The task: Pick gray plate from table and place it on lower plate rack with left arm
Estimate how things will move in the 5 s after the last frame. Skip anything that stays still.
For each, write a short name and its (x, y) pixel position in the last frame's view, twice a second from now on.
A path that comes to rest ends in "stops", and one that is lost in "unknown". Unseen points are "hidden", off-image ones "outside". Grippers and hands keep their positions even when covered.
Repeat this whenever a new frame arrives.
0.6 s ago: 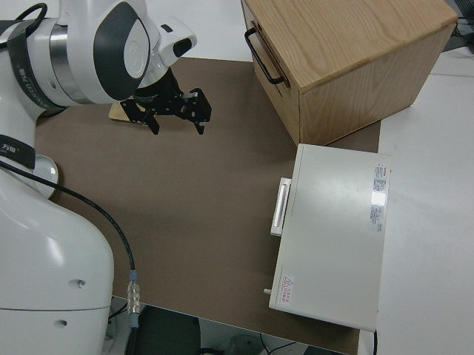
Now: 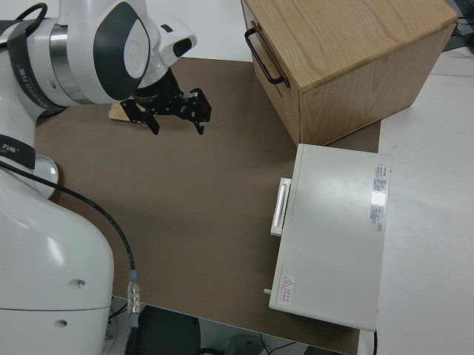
gray plate: (34, 180) (34, 180) (34, 180) (34, 180) (34, 180) (34, 180) (34, 180) (34, 180) (34, 181) (34, 176) (33, 167)

